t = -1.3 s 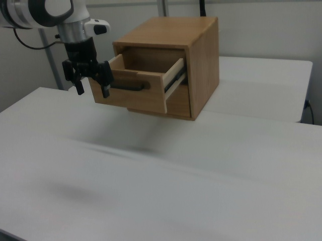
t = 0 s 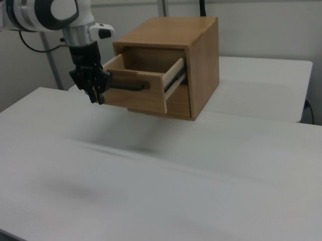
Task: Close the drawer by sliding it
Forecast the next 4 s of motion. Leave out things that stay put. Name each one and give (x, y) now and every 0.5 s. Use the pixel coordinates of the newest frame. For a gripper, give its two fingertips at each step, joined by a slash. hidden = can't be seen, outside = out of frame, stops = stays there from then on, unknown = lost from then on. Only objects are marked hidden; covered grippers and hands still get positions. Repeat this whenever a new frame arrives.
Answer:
wooden drawer with black handle: (137, 84) (137, 84) (137, 84) (139, 82) (142, 78) (148, 72) (151, 68) (153, 66) (153, 66)
black robot gripper: (94, 102)/(101, 104) (103, 103)/(108, 105) (111, 104)/(115, 105) (119, 100)/(121, 101) (125, 91)/(127, 92) (137, 80)/(139, 80) (144, 72)/(146, 72) (148, 68)/(150, 69) (141, 87)/(143, 87)

